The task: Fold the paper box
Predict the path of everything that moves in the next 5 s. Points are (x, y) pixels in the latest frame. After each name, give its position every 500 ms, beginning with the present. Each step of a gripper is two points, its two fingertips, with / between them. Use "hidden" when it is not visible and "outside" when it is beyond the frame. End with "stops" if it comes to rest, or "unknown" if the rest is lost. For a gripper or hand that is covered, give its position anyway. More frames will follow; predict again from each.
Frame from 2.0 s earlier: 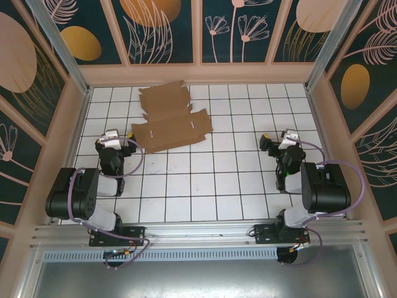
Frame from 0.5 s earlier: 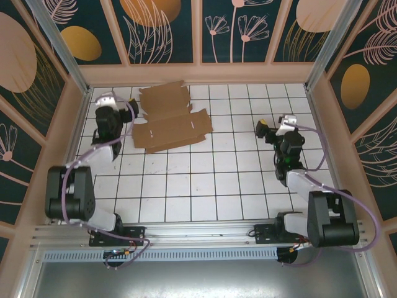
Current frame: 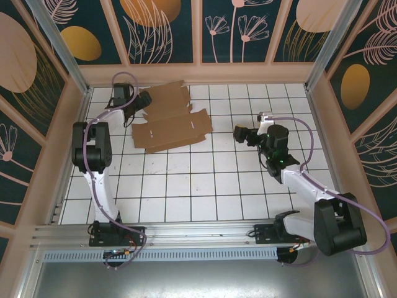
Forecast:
brown cardboard box blank: (171, 120) (172, 120) (176, 124) (200, 131) (204, 133) (205, 133) (202, 137) (189, 150) (187, 153) (185, 156) (184, 157)
robot's left gripper: (132, 105)/(146, 98) (142, 106)/(146, 103) (144, 112)/(144, 112) (168, 126)/(168, 126) (157, 123)/(166, 107) (180, 89)/(196, 87) (176, 111)/(188, 106) (155, 135)/(165, 125) (149, 134)/(164, 123) (148, 138)/(163, 130) (163, 133)/(177, 129)
robot's right gripper: (238, 126)/(258, 124) (237, 127)/(256, 126) (235, 123)/(253, 125) (238, 121)/(249, 131) (242, 133)/(252, 145) (243, 133)/(253, 144) (241, 134)/(252, 145) (235, 136)/(246, 147) (227, 142)/(237, 150) (223, 152)/(227, 155) (229, 142)/(235, 147)

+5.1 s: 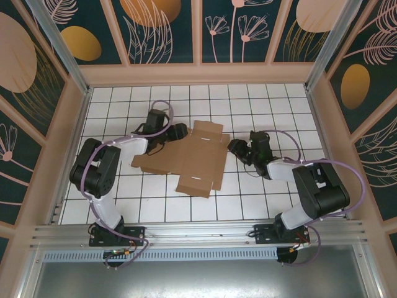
brown cardboard box blank: (184, 157) (184, 157) (185, 158) (187, 159) (189, 161) (189, 161) (189, 160) (189, 159) (190, 161) (190, 164) (191, 166)
robot's left gripper: (172, 133)/(184, 130) (178, 138)/(188, 135) (174, 139)/(190, 134) (171, 128)/(188, 128) (183, 138)/(193, 140) (185, 148)/(191, 149) (185, 147)/(190, 147) (184, 146)/(193, 147) (180, 126)/(196, 127) (189, 97)/(204, 98) (197, 112)/(205, 112)
robot's right gripper: (230, 145)/(235, 150) (225, 150)/(232, 156) (221, 152)/(221, 153) (227, 134)/(227, 134) (216, 134)/(216, 134) (220, 143)/(225, 141) (221, 145)/(225, 142) (221, 140)/(221, 140) (221, 138)/(221, 138) (219, 141)/(219, 141) (218, 142)/(218, 142)

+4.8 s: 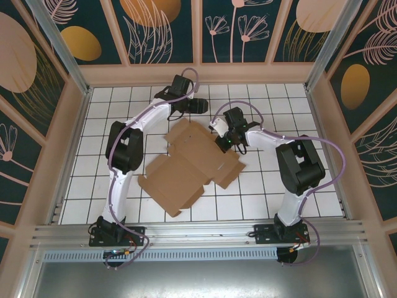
robot's left gripper: (193, 107)/(205, 107) (197, 121)/(206, 121) (196, 125)/(204, 124) (197, 127)/(205, 125) (202, 127)/(208, 125) (205, 129)/(211, 124) (205, 127)/(211, 121) (181, 111)/(193, 107) (169, 142)/(180, 141) (177, 147)/(186, 145) (180, 150)/(190, 148)

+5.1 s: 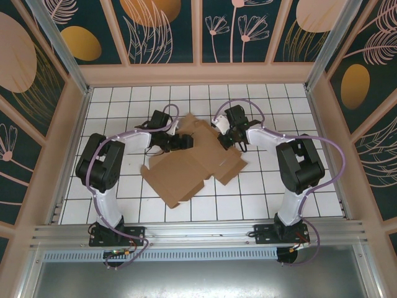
brown cardboard box blank: (193, 160) (194, 155) (197, 146) (207, 149) (209, 149) (209, 149) (210, 149) (212, 149) (215, 151) stops
robot's left gripper: (179, 148)/(192, 145) (169, 110)/(187, 108) (153, 106)/(170, 102) (154, 103)/(171, 100) (144, 104)/(157, 99) (153, 102)/(164, 98) (172, 103)/(182, 102) (185, 115)/(191, 115) (187, 119)/(193, 119) (193, 124)/(198, 125) (193, 128)/(198, 130)
robot's right gripper: (222, 139)/(222, 139) (222, 129)/(222, 128) (223, 120)/(223, 120) (224, 126)/(224, 126) (223, 123)/(223, 123) (222, 125)/(222, 125) (224, 125)/(224, 125) (230, 123)/(230, 123) stops

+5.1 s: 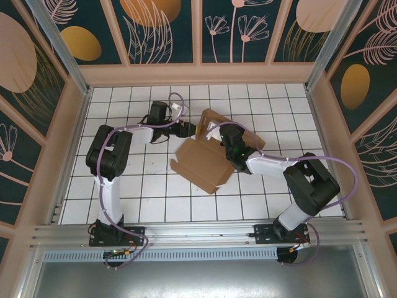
brown cardboard box blank: (215, 152) (214, 152) (213, 152) (211, 148) (210, 147) (210, 146) (209, 145) stops
robot's left gripper: (193, 128)/(198, 130) (194, 123)/(199, 126) (195, 125)/(200, 128) (193, 126)/(198, 129) (192, 125)/(197, 128) (191, 124)/(196, 126) (193, 123)/(198, 125) (194, 123)/(198, 124) (195, 122)/(197, 123) (195, 120)/(199, 122) (196, 120)/(196, 121)
robot's right gripper: (232, 123)/(232, 123) (230, 124)/(230, 124) (228, 124)/(228, 124) (223, 123)/(223, 123) (222, 123)/(222, 123) (221, 123)/(221, 123) (221, 123)/(221, 123) (219, 123)/(219, 123) stops

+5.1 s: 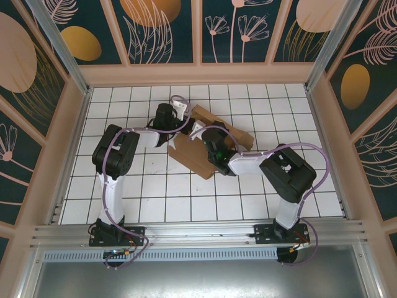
brown cardboard box blank: (209, 142) (211, 142) (212, 144) (212, 146) (212, 147) (209, 148) (207, 149) (208, 150) (212, 152) (210, 156) (210, 156)
robot's left gripper: (196, 120)/(196, 120) (198, 120)/(198, 120) (199, 118)/(200, 118) (194, 118)/(195, 119) (194, 126)/(195, 127) (194, 126)/(196, 127) (194, 124)/(197, 125) (197, 124)/(198, 125) (197, 128)/(197, 128) (191, 131)/(194, 132) (190, 130)/(194, 132)
robot's right gripper: (217, 122)/(217, 122) (209, 130)/(214, 120) (205, 124)/(219, 112) (216, 88)/(228, 89) (199, 106)/(209, 108) (198, 112)/(205, 113) (198, 113)/(204, 114) (199, 114)/(204, 116) (200, 114)/(207, 117) (200, 118)/(205, 121) (200, 119)/(205, 122)

